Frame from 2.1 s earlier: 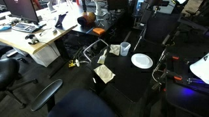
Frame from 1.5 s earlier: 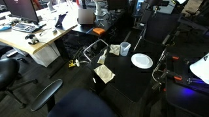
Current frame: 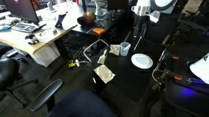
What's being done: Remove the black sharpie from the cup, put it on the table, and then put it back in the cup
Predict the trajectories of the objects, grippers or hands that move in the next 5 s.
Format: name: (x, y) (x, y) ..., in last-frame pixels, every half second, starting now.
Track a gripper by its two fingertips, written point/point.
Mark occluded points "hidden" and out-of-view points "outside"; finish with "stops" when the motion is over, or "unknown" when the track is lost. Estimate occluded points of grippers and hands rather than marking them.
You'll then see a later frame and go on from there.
black-capped sharpie marker: (126, 49) (126, 49) (126, 49) (126, 49) (126, 49) (126, 49) (126, 49) (126, 49) (126, 49) (126, 48) (128, 44)
gripper: (137, 34)/(135, 39) (132, 37)/(128, 41) (130, 37)/(126, 42) (130, 39)/(127, 43) (128, 40)/(126, 43) (127, 41)/(126, 44) (126, 43)/(125, 45) (127, 45)/(126, 47) (127, 46)/(126, 48) (126, 46)/(126, 47) (126, 43)/(125, 44)

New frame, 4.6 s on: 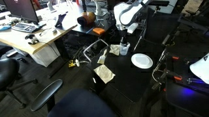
black-capped sharpie marker: (125, 48) (128, 43) (131, 38) (132, 40) (132, 47) (130, 55) (126, 62) (125, 67) (127, 72) (129, 74) (129, 74)
gripper: (126, 46)/(126, 47) (126, 42)/(126, 43) (131, 35)/(131, 36) (136, 34)/(135, 35) (135, 43)/(135, 44) (130, 52)/(131, 53) (128, 59)/(128, 60) (127, 63)/(127, 64) (126, 62)/(128, 66) (127, 57)/(132, 63) (128, 57)/(135, 64)

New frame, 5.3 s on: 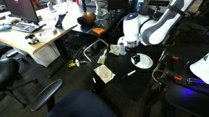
black-capped sharpie marker: (129, 74) (129, 74) (129, 74) (129, 74) (129, 74) (129, 75) (128, 75) (123, 69) (118, 58) (117, 46) (117, 39)
gripper: (129, 57)/(135, 64) (124, 60)/(131, 67) (123, 68)/(131, 75) (123, 70)/(131, 77) (123, 73)/(131, 79) (125, 76)/(128, 78) (125, 77)/(126, 78) (118, 70)/(119, 71) (113, 57)/(114, 58) (112, 43)/(112, 44) (112, 35)/(112, 36)

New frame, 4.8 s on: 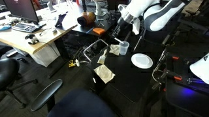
black-capped sharpie marker: (117, 39) (116, 39) (113, 36) (110, 34) (110, 34) (112, 34) (114, 33) (117, 35) (118, 38) (120, 40) (121, 42)
gripper: (112, 36)/(112, 37) (112, 36)/(112, 37) (109, 31)/(108, 32) (106, 29)/(105, 30) (107, 29)/(106, 30) (109, 28)/(108, 29) (113, 27)/(111, 28) (115, 29)/(114, 29) (119, 30)/(118, 31) (121, 30)/(120, 31) (122, 32)/(120, 32)

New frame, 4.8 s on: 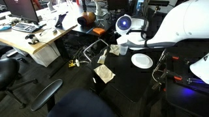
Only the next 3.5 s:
black-capped sharpie marker: (121, 42) (122, 43) (122, 45) (123, 47) stops
gripper: (122, 31)/(120, 31) (122, 33)/(121, 33) (123, 35)/(121, 36) (123, 38)/(122, 39) (125, 39)/(120, 40) (128, 33)/(118, 35) (126, 28)/(117, 32) (125, 26)/(118, 32)

